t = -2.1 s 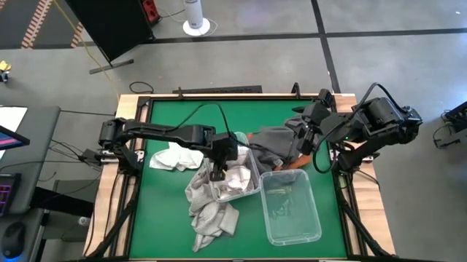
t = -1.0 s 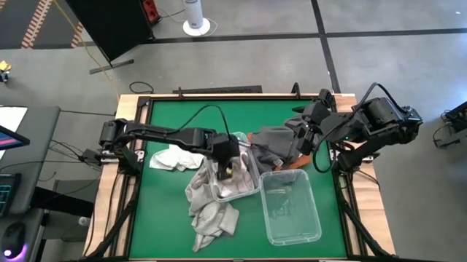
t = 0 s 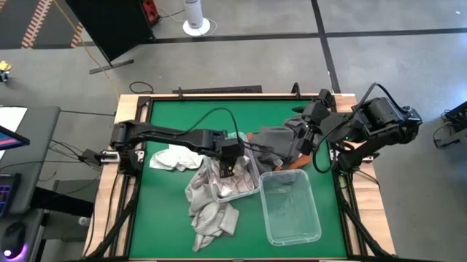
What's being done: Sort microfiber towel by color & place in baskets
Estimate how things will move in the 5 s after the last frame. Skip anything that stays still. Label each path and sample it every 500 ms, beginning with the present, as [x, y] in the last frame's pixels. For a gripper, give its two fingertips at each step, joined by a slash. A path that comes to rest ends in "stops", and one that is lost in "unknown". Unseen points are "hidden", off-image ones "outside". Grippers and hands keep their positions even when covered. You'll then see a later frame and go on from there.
dark gray towel: [274, 148] [274, 148] [274, 148] [274, 148] [274, 148] [274, 148] [274, 148] [274, 148] [277, 143] [283, 141] [290, 164]
robot's left gripper: [230, 152]/[232, 160] [222, 167]/[220, 177] [198, 190]/[199, 200] [195, 191]/[196, 200] [196, 188]/[197, 198] [192, 154]/[196, 164] [192, 152]/[196, 162] [205, 136]/[210, 146] [215, 131]/[219, 141] [232, 126]/[235, 137] [229, 127]/[232, 138]
robot's right gripper: [285, 125]/[292, 110] [285, 125]/[292, 110] [286, 124]/[293, 110] [285, 124]/[292, 109] [287, 123]/[294, 108] [279, 130]/[283, 119] [278, 141]/[281, 131] [278, 139]/[279, 138] [279, 125]/[279, 125] [302, 118]/[302, 117] [314, 153]/[313, 153]

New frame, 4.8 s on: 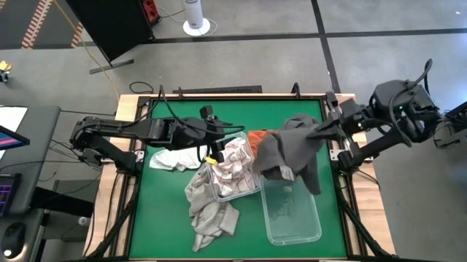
dark gray towel: [290, 155] [289, 178] [289, 201] [298, 204] [298, 204] [298, 204] [296, 203] [294, 203] [292, 202] [290, 201] [287, 200]
robot's left gripper: [233, 125]/[235, 136] [226, 127]/[229, 138] [222, 129]/[224, 140] [220, 130]/[222, 141] [219, 132]/[221, 143] [218, 133]/[220, 144] [216, 134]/[218, 145] [215, 136]/[217, 147] stops
robot's right gripper: [308, 138]/[308, 137] [316, 175]/[315, 175] [294, 192]/[294, 191] [281, 200]/[281, 197] [280, 210]/[278, 196] [289, 200]/[289, 184] [311, 200]/[313, 184] [323, 216]/[324, 200] [326, 225]/[326, 209] [319, 216]/[319, 204] [310, 213]/[311, 206]

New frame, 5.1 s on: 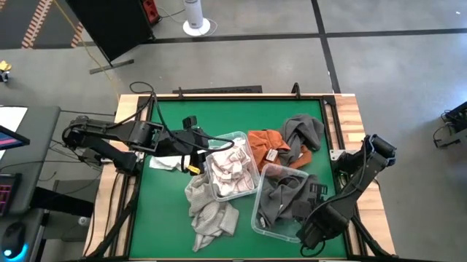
dark gray towel: [287, 199] [284, 199] [281, 199] [278, 199] stops
robot's right gripper: [311, 210]/[311, 207] [304, 210]/[304, 210] [273, 204]/[273, 204] [271, 207]/[271, 206] [273, 203]/[272, 198] [278, 193]/[278, 179] [277, 146]/[279, 135] [277, 141]/[280, 134] [278, 147]/[278, 146] [280, 140]/[280, 139] [318, 143]/[317, 143]

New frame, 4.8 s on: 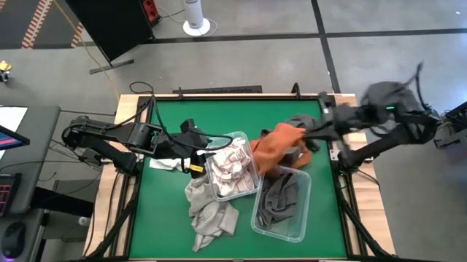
orange towel: [275, 147] [278, 165] [277, 179] [276, 184] [277, 184] [278, 184] [278, 184] [277, 184] [276, 185] [275, 189] [274, 189]
robot's left gripper: [213, 142]/[216, 153] [236, 142]/[237, 153] [250, 155]/[250, 166] [244, 158]/[243, 169] [231, 151]/[231, 163] [229, 152]/[228, 164] [225, 153]/[225, 165] [224, 152]/[225, 163] [224, 148]/[225, 159] stops
robot's right gripper: [301, 139]/[301, 139] [314, 169]/[313, 169] [283, 192]/[282, 191] [281, 194]/[282, 183] [294, 174]/[298, 158] [287, 146]/[293, 134] [283, 155]/[286, 146] [286, 151]/[286, 151] [308, 193]/[307, 192] [285, 210]/[285, 209] [284, 212]/[284, 203]

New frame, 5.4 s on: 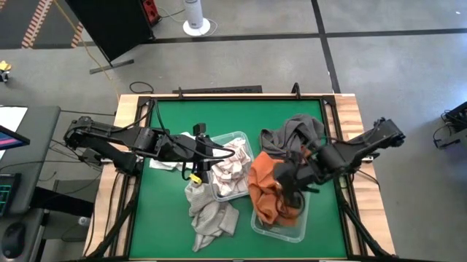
orange towel: [274, 189] [274, 192] [276, 196] [278, 201] [280, 202] [285, 198] [286, 203] stops
robot's left gripper: [223, 148]/[224, 159] [221, 149]/[222, 160] [221, 149]/[222, 160] [220, 149]/[221, 160] [222, 149]/[223, 160] [222, 149]/[223, 160] [222, 149]/[223, 160] [222, 149]/[223, 160] [230, 152]/[230, 164] [235, 149]/[236, 160] [233, 156]/[234, 167]
robot's right gripper: [278, 191]/[279, 177] [259, 179]/[260, 165] [259, 174]/[259, 174] [289, 187]/[289, 187] [279, 197]/[279, 197] [273, 195]/[273, 193] [276, 209]/[276, 202] [283, 203]/[281, 188] [288, 148]/[291, 134] [287, 119]/[294, 108] [286, 122]/[294, 112]

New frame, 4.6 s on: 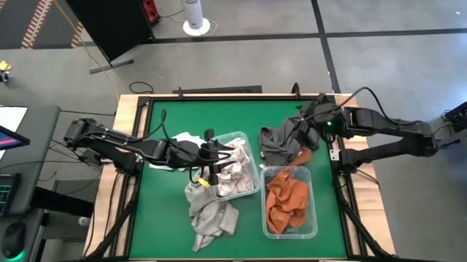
light gray towel: [200, 189] [200, 189] [200, 189] [200, 189] [200, 189] [201, 190] [201, 180] [224, 157] [232, 159] [227, 162] [227, 162]
robot's left gripper: [235, 150]/[236, 161] [231, 162]/[232, 173] [218, 195]/[215, 206] [191, 193]/[193, 202] [197, 189]/[200, 198] [203, 199]/[203, 199] [205, 166]/[205, 166] [222, 147]/[222, 147] [233, 163]/[233, 163] [224, 163]/[225, 166] [233, 154]/[234, 163]
robot's right gripper: [288, 119]/[296, 107] [283, 123]/[291, 112] [287, 122]/[295, 111] [287, 123]/[295, 113] [287, 123]/[294, 112] [287, 123]/[294, 112] [287, 123]/[294, 112] [287, 123]/[294, 112] [285, 125]/[293, 115] [282, 128]/[289, 118] [281, 130]/[288, 119]

